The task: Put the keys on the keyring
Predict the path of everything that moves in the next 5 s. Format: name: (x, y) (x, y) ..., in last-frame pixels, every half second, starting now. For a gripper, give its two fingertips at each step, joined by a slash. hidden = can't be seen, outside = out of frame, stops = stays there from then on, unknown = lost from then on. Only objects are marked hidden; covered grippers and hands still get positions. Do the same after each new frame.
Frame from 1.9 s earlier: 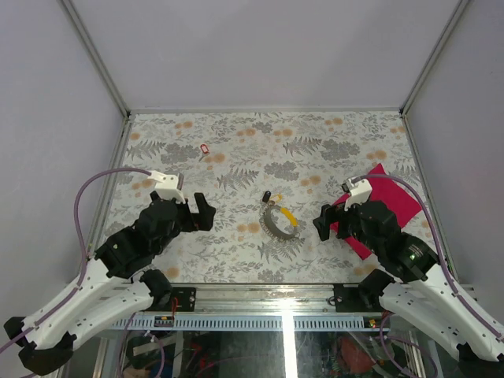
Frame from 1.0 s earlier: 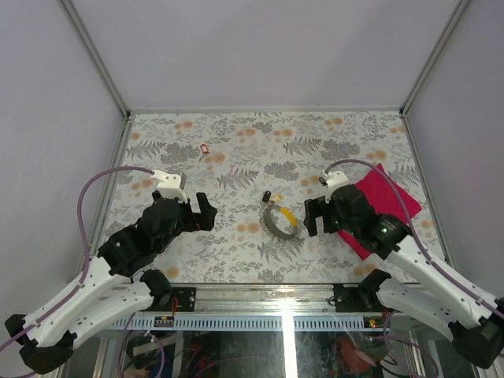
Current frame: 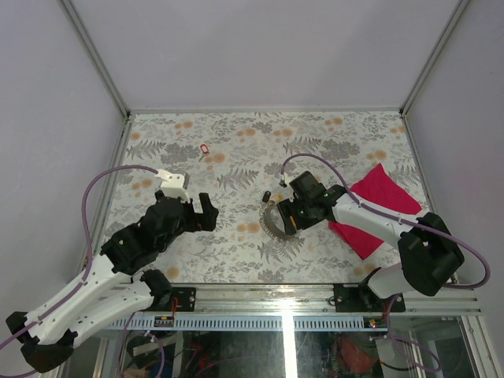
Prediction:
robot's right gripper: (286, 231)/(303, 224) (281, 237)/(300, 229) (277, 241)/(295, 232) (261, 255)/(279, 245) (234, 262)/(249, 250) (249, 252)/(261, 243) (247, 258)/(256, 249) (247, 254)/(255, 248) (247, 253)/(252, 249) stops

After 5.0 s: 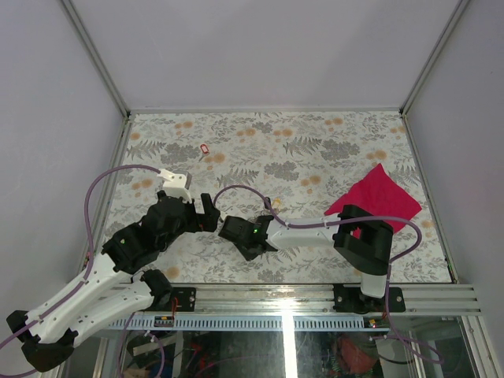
large metal keyring with yellow grip: (271, 224) (269, 228) (267, 245) (272, 241) (274, 241) (273, 241) (272, 239) (272, 238) stops
robot's left gripper: (191, 209)/(219, 211) (198, 205)/(224, 208) (209, 202)/(232, 210) (241, 203)/(257, 219) (262, 217)/(276, 240) (276, 222)/(286, 243) (284, 230)/(287, 237) (284, 232)/(285, 235) (281, 230)/(282, 233) (276, 230)/(277, 232) (276, 229)/(277, 231)
robot's right gripper: (250, 253)/(251, 251) (253, 247)/(253, 247) (265, 239)/(265, 239) (282, 230)/(282, 230) (284, 230)/(284, 230) (281, 231)/(281, 231) (280, 228)/(280, 228) (279, 228)/(280, 227) (282, 228)/(286, 222) (285, 225)/(287, 222) (278, 224)/(279, 222)

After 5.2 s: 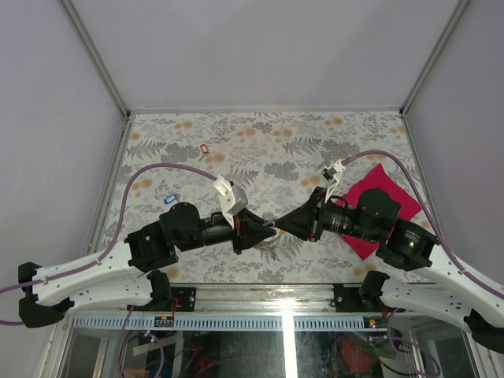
large metal keyring with yellow grip: (269, 235) (268, 237) (268, 238) (268, 238) (268, 238) (268, 238) (268, 238) (269, 239) (270, 240) (272, 243) (272, 251)
robot's right gripper: (276, 224)/(278, 222) (274, 225)/(275, 223) (274, 225)/(275, 223) (272, 225)/(274, 222) (272, 226)/(274, 222) (274, 224)/(275, 222) (274, 224)/(274, 223) (274, 223)/(274, 223) (276, 224)/(276, 224) (279, 229)/(279, 229) (280, 233)/(280, 233)

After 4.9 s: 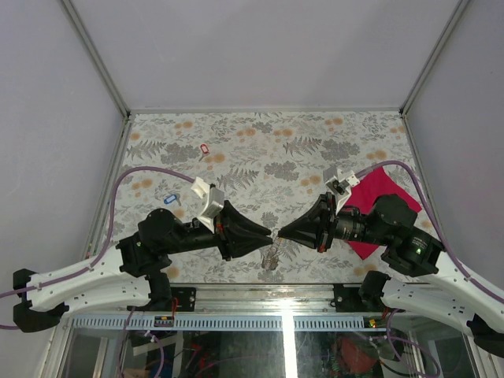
large metal keyring with yellow grip: (272, 252) (275, 248) (279, 245) (280, 246) (278, 245) (287, 249) (287, 250) (279, 250) stops
robot's left gripper: (272, 234)/(273, 239) (275, 238)/(275, 238) (275, 238)/(275, 238) (276, 240)/(276, 242) (277, 239)/(277, 247) (271, 231)/(272, 242) (277, 231)/(277, 243) (281, 233)/(281, 242) (283, 238)/(283, 239) (281, 236)/(281, 236) (285, 237)/(285, 237)
robot's right gripper: (280, 233)/(280, 233) (280, 235)/(280, 235) (283, 233)/(283, 233) (285, 229)/(285, 229) (284, 228)/(284, 228) (289, 236)/(289, 236) (289, 237)/(289, 237) (284, 237)/(284, 237) (284, 237)/(284, 237) (289, 240)/(289, 234) (300, 238)/(302, 229)

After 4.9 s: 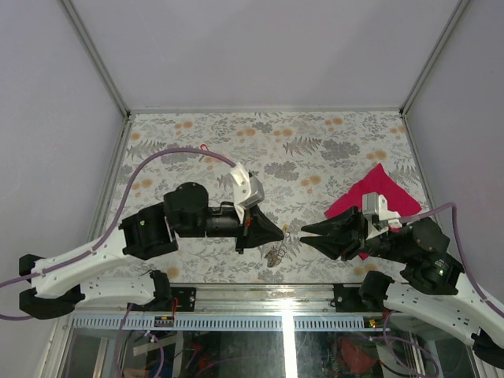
large metal keyring with yellow grip: (277, 250) (289, 249) (284, 250) (279, 254) (279, 251) (285, 247) (289, 246) (291, 242) (295, 240) (296, 249) (298, 248)
robot's left gripper: (285, 235)/(285, 235) (289, 232)/(289, 232) (282, 239)/(282, 239) (281, 242)/(281, 242) (279, 240)/(280, 244) (255, 223)/(265, 248) (258, 219)/(272, 241) (262, 214)/(275, 232) (230, 176)/(248, 180) (184, 188)/(201, 180) (170, 197)/(181, 190)
robot's right gripper: (300, 238)/(302, 229) (296, 237)/(298, 228) (291, 239)/(292, 231) (281, 243)/(281, 239) (280, 243)/(280, 243) (291, 235)/(291, 235) (292, 233)/(292, 233) (293, 234)/(293, 234) (297, 233)/(297, 233) (298, 231)/(298, 231) (302, 230)/(302, 230)

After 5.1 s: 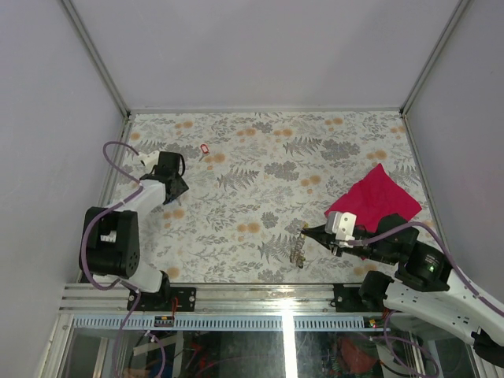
key with blue tag: (172, 199) (172, 199) (172, 199) (172, 199) (183, 191) (224, 180) (275, 199) (286, 208) (276, 206) (262, 203) (249, 201)
robot's left gripper: (170, 196)/(179, 189) (171, 193)/(177, 188) (172, 193)/(175, 191) (173, 192)/(174, 192) (175, 179)/(175, 179) (223, 166)/(223, 166) (279, 186)/(279, 186) (288, 209)/(288, 209) (276, 196)/(276, 196) (264, 195)/(264, 195) (249, 192)/(249, 192)

